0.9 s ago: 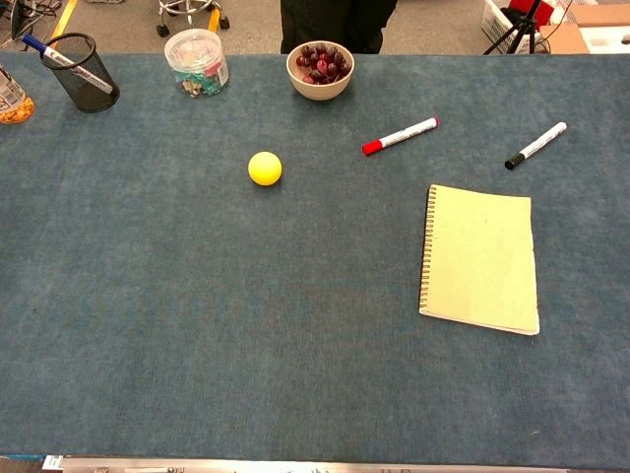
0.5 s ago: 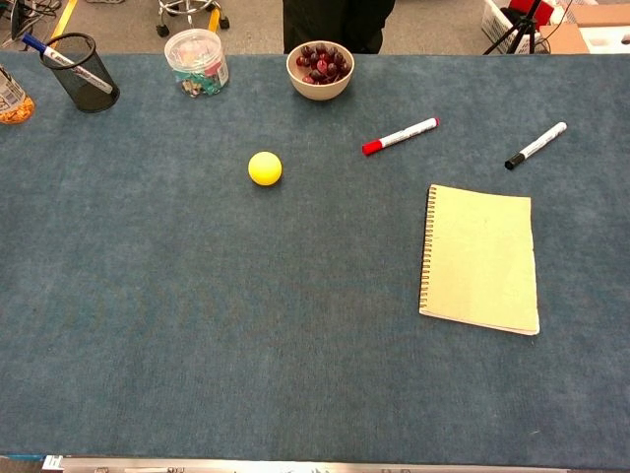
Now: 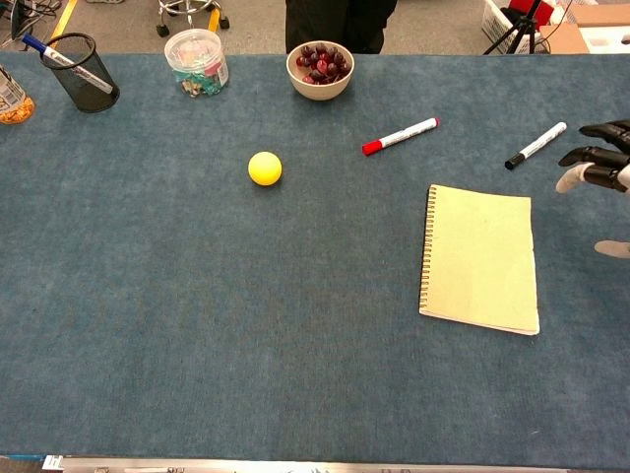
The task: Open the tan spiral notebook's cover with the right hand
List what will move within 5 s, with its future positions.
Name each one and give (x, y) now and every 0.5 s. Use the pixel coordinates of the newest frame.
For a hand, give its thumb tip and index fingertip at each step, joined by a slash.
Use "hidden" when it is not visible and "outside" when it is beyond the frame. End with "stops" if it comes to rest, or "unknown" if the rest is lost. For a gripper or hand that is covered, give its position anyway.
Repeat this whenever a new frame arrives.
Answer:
tan spiral notebook: (479, 258) (479, 258) (479, 258) (474, 255) (457, 251) (442, 243) (430, 242) (438, 244) (511, 260) (505, 263) (476, 258)
right robot hand: (597, 247)/(559, 189) (548, 264)/(509, 218) (537, 268)/(500, 224) (529, 259)/(492, 220) (512, 249)/(486, 220) (492, 227)/(475, 215) (476, 218)/(463, 212) (487, 217)/(475, 212) (532, 197)/(521, 194) (470, 186)/(456, 184) (402, 192)/(391, 195)

